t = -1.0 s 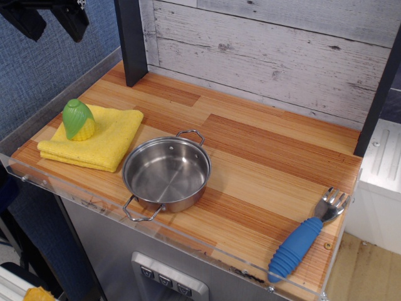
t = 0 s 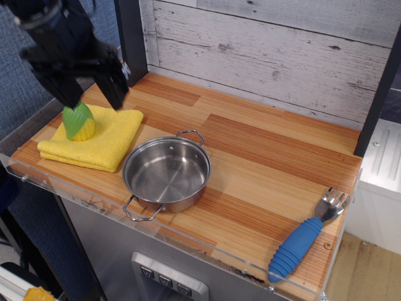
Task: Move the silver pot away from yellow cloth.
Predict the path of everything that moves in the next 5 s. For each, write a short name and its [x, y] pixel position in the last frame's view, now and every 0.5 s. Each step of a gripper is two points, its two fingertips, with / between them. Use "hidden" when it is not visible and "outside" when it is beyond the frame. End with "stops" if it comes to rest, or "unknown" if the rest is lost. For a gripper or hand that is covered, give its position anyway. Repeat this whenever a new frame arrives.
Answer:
silver pot: [167, 174] [167, 174] [167, 174] [167, 175] [170, 176] [169, 175] [174, 146] [234, 109] [279, 115] [285, 139] [294, 149]
black robot gripper: [73, 107]/[117, 109] [81, 139]/[125, 142] [88, 156]/[133, 159] [105, 168]/[144, 172] [122, 183]/[141, 187] [126, 173]/[136, 175] [132, 142]/[139, 144] [189, 110]/[196, 111] [233, 118]/[240, 119] [240, 140]/[247, 141] [249, 150]/[257, 151]

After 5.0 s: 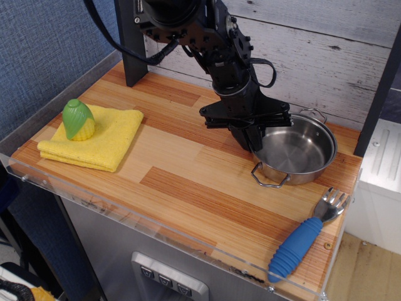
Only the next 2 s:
black robot gripper: [249, 150]/[257, 151] [236, 157]/[264, 157] [226, 154]/[269, 154] [215, 97]/[260, 95] [183, 50]/[230, 45]

